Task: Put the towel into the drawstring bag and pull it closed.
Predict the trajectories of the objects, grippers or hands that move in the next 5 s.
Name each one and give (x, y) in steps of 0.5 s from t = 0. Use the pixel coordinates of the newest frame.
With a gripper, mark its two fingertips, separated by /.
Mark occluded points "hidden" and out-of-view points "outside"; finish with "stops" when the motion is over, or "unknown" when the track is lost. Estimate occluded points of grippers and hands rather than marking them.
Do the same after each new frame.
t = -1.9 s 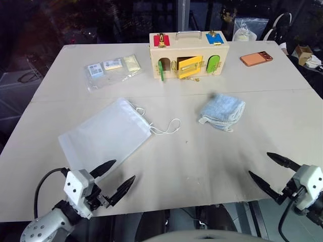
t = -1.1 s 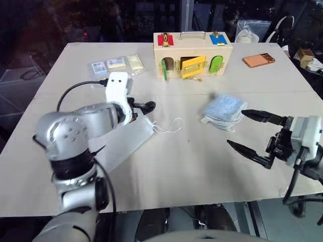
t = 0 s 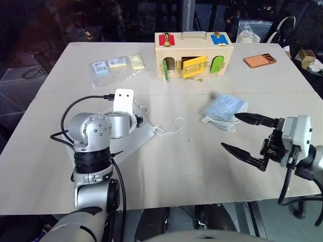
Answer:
white drawstring bag: (106, 138) (123, 118) (129, 107) (125, 107) (124, 107) (122, 104) (129, 106) (138, 109) (141, 110) (141, 108) (138, 107)
light blue folded towel: (225, 112) (225, 112) (225, 112) (225, 112) (225, 112) (225, 112) (223, 112) (222, 112) (203, 114) (179, 118) (171, 119)
left gripper: (137, 119)/(142, 119) (142, 106)/(145, 107) (144, 101)/(145, 107) (134, 111)/(141, 122) (135, 113)/(144, 126) (140, 109)/(149, 118) (150, 110)/(156, 115) (161, 112)/(163, 113) (167, 110)/(168, 111) (175, 105)/(176, 107) (178, 111)/(179, 113)
right gripper: (234, 114)/(221, 143) (231, 116)/(217, 144) (218, 118)/(202, 144) (215, 119)/(201, 145) (215, 119)/(202, 146) (218, 118)/(203, 141) (218, 114)/(210, 130) (218, 110)/(218, 119) (201, 113)/(202, 116) (181, 122)/(183, 126) (172, 122)/(174, 126)

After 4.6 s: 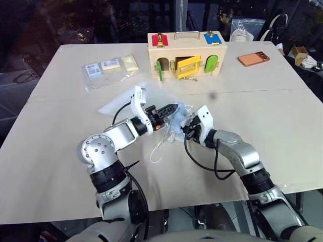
white drawstring bag: (141, 108) (137, 107) (132, 106) (129, 107) (130, 105) (131, 104) (133, 102) (128, 109) (119, 107) (118, 111) (120, 112)
light blue folded towel: (174, 119) (170, 119) (165, 119) (161, 120) (160, 118) (160, 116) (158, 115) (154, 115) (146, 114) (142, 113) (143, 113)
left gripper: (177, 104)/(178, 106) (179, 113)/(180, 115) (180, 122)/(181, 124) (179, 127)/(180, 129) (178, 125)/(178, 127) (176, 123)/(177, 126) (172, 119)/(172, 121) (160, 113)/(161, 114) (160, 114)/(161, 116) (150, 110)/(151, 112) (146, 108)/(147, 110)
right gripper: (177, 125)/(179, 128) (171, 122)/(173, 125) (166, 119)/(167, 123) (162, 118)/(163, 122) (162, 116)/(162, 121) (162, 114)/(162, 119) (164, 115)/(162, 120) (165, 120)/(160, 125) (156, 117)/(153, 123) (166, 115)/(159, 123) (166, 105)/(164, 110)

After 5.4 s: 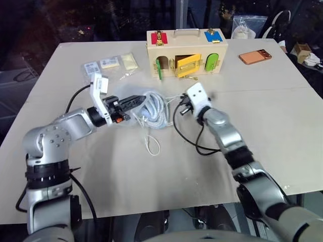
white drawstring bag: (131, 106) (145, 102) (148, 101) (150, 98) (150, 96) (153, 95) (156, 94) (156, 94) (148, 49) (151, 49) (160, 59)
light blue folded towel: (150, 108) (161, 108) (165, 107) (167, 104) (168, 102) (171, 101) (174, 100) (174, 99) (150, 42) (146, 54) (159, 82)
left gripper: (146, 96)/(146, 98) (150, 94)/(157, 100) (138, 140)/(146, 148) (145, 130)/(152, 135) (147, 120)/(151, 123) (161, 121)/(166, 124) (174, 123)/(180, 125) (170, 122)/(173, 123) (101, 33)/(103, 35) (77, 7)/(79, 9) (65, 18)/(67, 19)
right gripper: (180, 96)/(181, 98) (188, 90)/(188, 92) (187, 85)/(188, 87) (189, 82)/(189, 83) (191, 79)/(191, 80) (191, 76)/(192, 77) (192, 73)/(192, 74) (194, 70)/(195, 72) (221, 16)/(222, 18) (234, 0)/(234, 2) (246, 23)/(246, 25)

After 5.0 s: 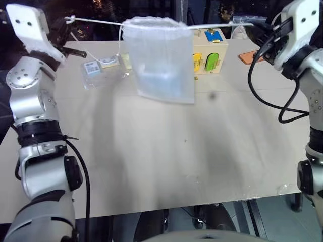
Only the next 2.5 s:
white drawstring bag: (160, 59) (171, 57) (179, 81) (174, 115) (173, 127) (175, 126)
light blue folded towel: (159, 82) (170, 76) (176, 97) (176, 112) (177, 119) (178, 119)
left gripper: (65, 18)/(67, 19) (33, 39)/(36, 42) (81, 44)/(84, 47) (113, 89)/(116, 91) (120, 115)/(130, 122) (115, 125)/(131, 136)
right gripper: (246, 23)/(246, 25) (320, 7)/(320, 9) (278, 42)/(279, 45) (246, 110)/(245, 114) (244, 137)/(237, 149) (255, 137)/(242, 156)

